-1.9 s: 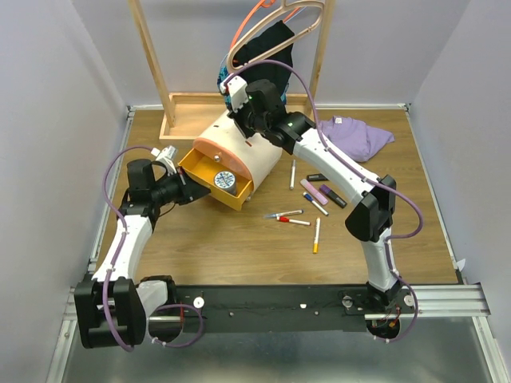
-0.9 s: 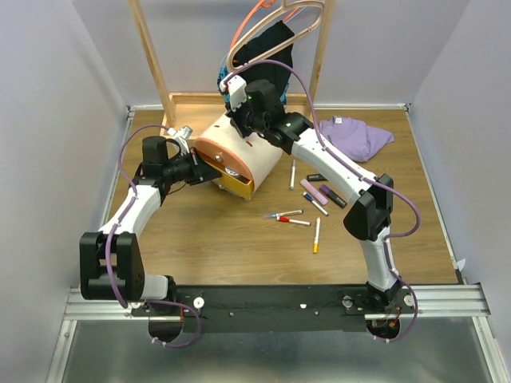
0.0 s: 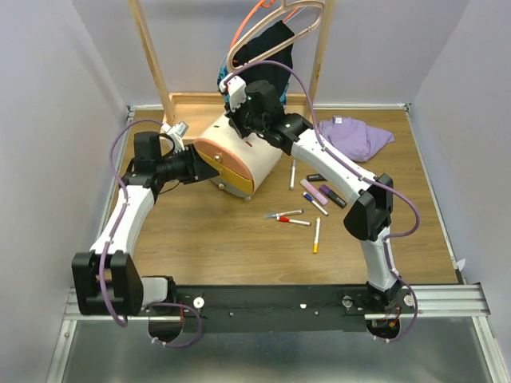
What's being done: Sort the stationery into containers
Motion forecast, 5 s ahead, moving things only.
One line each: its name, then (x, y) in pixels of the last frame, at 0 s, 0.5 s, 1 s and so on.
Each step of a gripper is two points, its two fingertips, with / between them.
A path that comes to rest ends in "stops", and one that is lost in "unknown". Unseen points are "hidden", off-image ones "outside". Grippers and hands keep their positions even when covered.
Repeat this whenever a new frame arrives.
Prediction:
orange drawer: (227, 156) (227, 156) (227, 156) (227, 156) (227, 156) (227, 156) (227, 156) (227, 159) (222, 162) (217, 165) (216, 167)
robot's left gripper: (215, 174)/(220, 173) (208, 177)/(219, 170) (202, 165)/(210, 157) (207, 160)/(210, 153) (213, 159)/(216, 154) (217, 160)/(219, 155) (218, 158)/(220, 155) (218, 160)/(219, 157) (210, 167)/(211, 164) (205, 175)/(206, 172) (198, 186)/(204, 173)

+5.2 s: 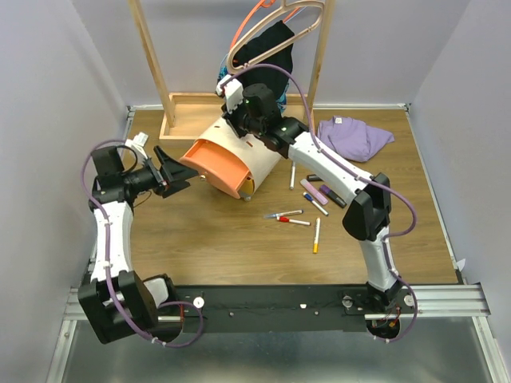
white pen with pale blue cap: (283, 214) (283, 214) (283, 214) (283, 214) (283, 214) (284, 211) (290, 198) (270, 144) (231, 146) (223, 152) (224, 168)
robot's left gripper: (190, 182)/(198, 171) (178, 191)/(195, 192) (164, 195)/(185, 191) (152, 187)/(173, 180) (144, 189)/(165, 179) (142, 189)/(162, 179) (146, 184)/(165, 174) (152, 179)/(170, 170) stops
robot's right gripper: (228, 122)/(229, 121) (271, 178)/(280, 163) (303, 229)/(302, 214) (300, 218)/(299, 205) (294, 215)/(293, 204) (293, 214)/(293, 211) (302, 203)/(302, 202) (291, 152)/(291, 150) (246, 155)/(247, 154) (232, 161)/(234, 159) (276, 195)/(279, 184)

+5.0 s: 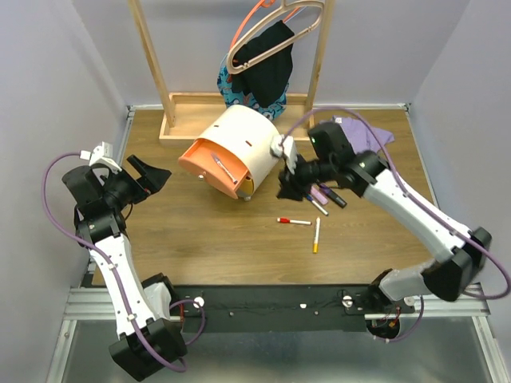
white marker with red cap: (294, 221) (294, 221) (294, 221) (297, 219) (300, 217) (271, 170) (236, 155) (226, 167) (222, 170) stops
robot's left gripper: (150, 181)/(169, 171) (151, 185)/(169, 175) (146, 190)/(165, 179) (143, 193)/(162, 181) (145, 196)/(163, 183) (146, 191)/(162, 178) (147, 190)/(163, 178) (147, 191)/(163, 178) (147, 190)/(162, 177) (146, 189)/(161, 176) (145, 193)/(162, 180)
robot's right gripper: (276, 195)/(279, 185) (298, 225)/(297, 216) (289, 225)/(288, 215) (282, 225)/(281, 217) (287, 222)/(287, 220) (258, 154)/(259, 151) (220, 146)/(221, 144) (208, 153)/(210, 149) (239, 144)/(245, 137) (297, 152)/(303, 152) (292, 158)/(299, 158)

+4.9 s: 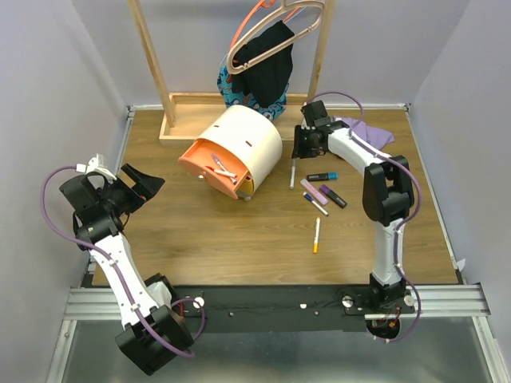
white pen with grey cap: (293, 174) (293, 174) (299, 176) (301, 162) (247, 164) (232, 166) hidden hidden hidden hidden hidden
robot's left gripper: (145, 192)/(162, 179) (142, 193)/(159, 180) (142, 192)/(159, 179) (141, 186)/(156, 172) (141, 184)/(156, 171) (142, 186)/(158, 173) (143, 186)/(158, 173) (143, 182)/(158, 169) (140, 177)/(157, 167) (142, 185)/(159, 174) (139, 189)/(157, 178)
robot's right gripper: (293, 157)/(300, 157) (292, 163)/(299, 163) (298, 166)/(299, 166) (294, 144)/(296, 144) (233, 146)/(234, 145) (213, 154)/(213, 153) (205, 155)/(206, 152) (237, 159)/(243, 148) (325, 169)/(332, 164) (323, 173)/(328, 165) (321, 177)/(325, 170)

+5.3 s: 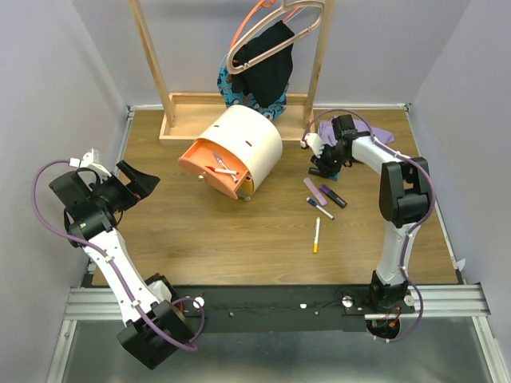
white marker with red cap: (221, 170) (221, 170) (221, 170) (221, 170) (221, 170) (221, 170) (221, 170) (217, 164) (213, 156) stops
black highlighter with blue cap: (323, 174) (324, 172) (324, 172) (323, 173) (324, 175) (304, 145) (250, 144) (229, 157) (218, 170) stops
robot's right gripper: (321, 175)/(323, 171) (322, 165)/(324, 162) (318, 177)/(322, 170) (317, 176)/(320, 169) (319, 175)/(320, 171) (308, 137)/(311, 133) (241, 138)/(243, 134) (217, 160)/(219, 157) (218, 156)/(225, 149) (317, 186)/(326, 179) (334, 201)/(341, 194)

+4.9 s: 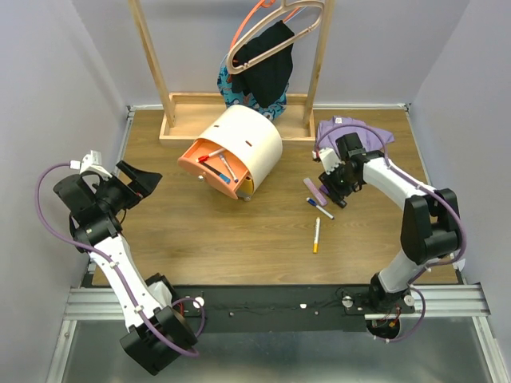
black highlighter with purple cap: (333, 196) (333, 196) (336, 195) (285, 158) (242, 152) (225, 160) (222, 168) stops
robot's right gripper: (333, 200)/(340, 193) (331, 199)/(337, 192) (334, 197)/(337, 193) (291, 155)/(294, 150) (233, 158)/(236, 154) (219, 161)/(226, 153) (263, 165)/(272, 155) (312, 184)/(321, 179) (312, 195)/(321, 189) (313, 193)/(316, 191) (309, 172)/(312, 169)

